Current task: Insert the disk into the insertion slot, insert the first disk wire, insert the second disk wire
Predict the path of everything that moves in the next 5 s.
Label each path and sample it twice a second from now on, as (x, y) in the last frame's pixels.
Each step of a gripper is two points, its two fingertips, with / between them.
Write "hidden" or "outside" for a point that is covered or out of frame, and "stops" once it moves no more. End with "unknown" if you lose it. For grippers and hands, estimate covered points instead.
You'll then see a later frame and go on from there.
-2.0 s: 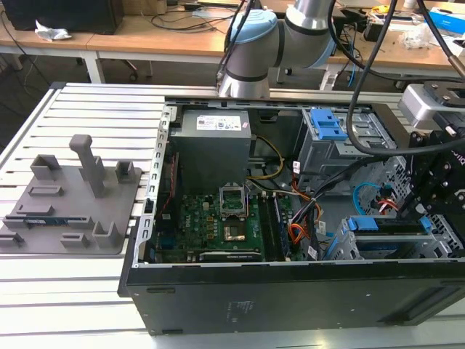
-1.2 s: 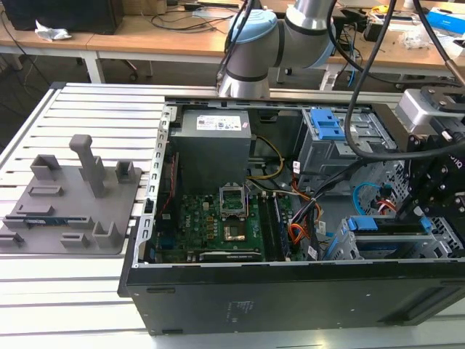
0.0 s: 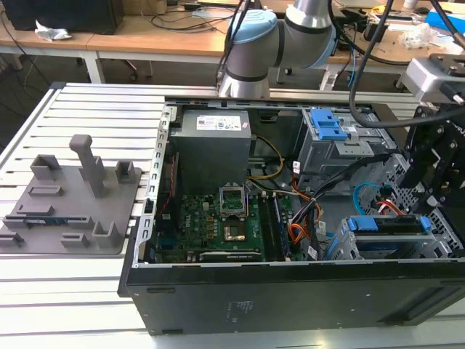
gripper: (405, 184)/(419, 206) (406, 183)/(420, 205) (406, 183)/(420, 205) (406, 183)/(420, 205) (406, 183)/(420, 205) (408, 182)/(422, 204) (411, 183)/(429, 202) (410, 182)/(429, 199) (407, 182)/(425, 199) (397, 182)/(414, 199) (384, 182)/(400, 199)

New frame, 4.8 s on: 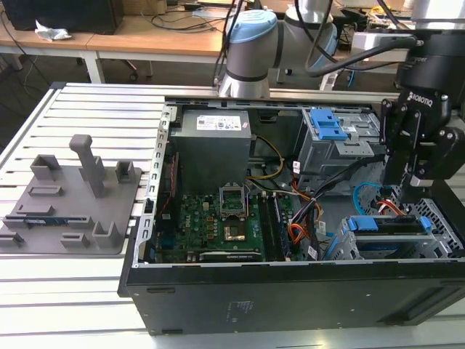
gripper: (389, 182)/(405, 199) (380, 183)/(397, 199) (376, 176)/(393, 191) (377, 173)/(394, 187) (376, 176)/(393, 190) (376, 177)/(392, 191) (376, 178)/(392, 192) (376, 178)/(392, 192) (380, 182)/(391, 191) stops

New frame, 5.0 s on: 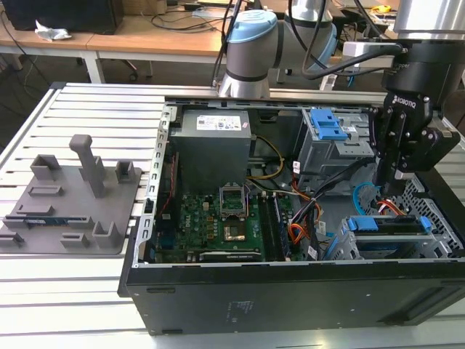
gripper: (381, 184)/(391, 192) (380, 184)/(390, 193) (383, 188)/(386, 191) (383, 189)/(385, 191) (388, 189)/(390, 192) (390, 190)/(393, 192) (386, 187)/(389, 189) stops

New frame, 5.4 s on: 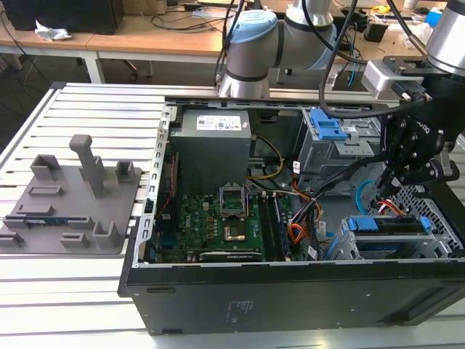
blue SATA cable with black connector: (370, 192) (371, 194) (372, 196) (372, 197) (372, 198) (372, 199) (373, 201) stops
gripper: (383, 187)/(385, 190) (386, 191)/(388, 195) (389, 197)/(391, 200) (390, 198)/(392, 202) (390, 199)/(392, 202) (391, 203)/(393, 206) (392, 205)/(394, 209) (392, 205)/(394, 209) (392, 206)/(394, 210) stops

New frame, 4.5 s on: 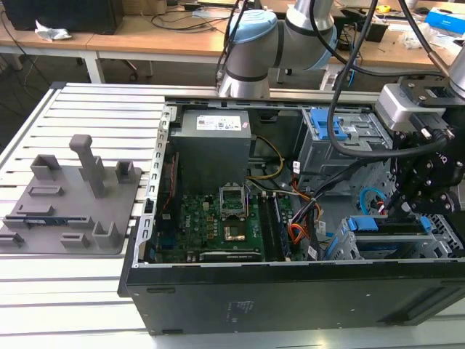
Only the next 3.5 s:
gripper: (392, 208)/(394, 212) (391, 209)/(393, 213) (390, 211)/(392, 215) (388, 215)/(390, 218) (389, 206)/(395, 217) (399, 192)/(406, 204) (409, 186)/(411, 190) (410, 188)/(411, 188)

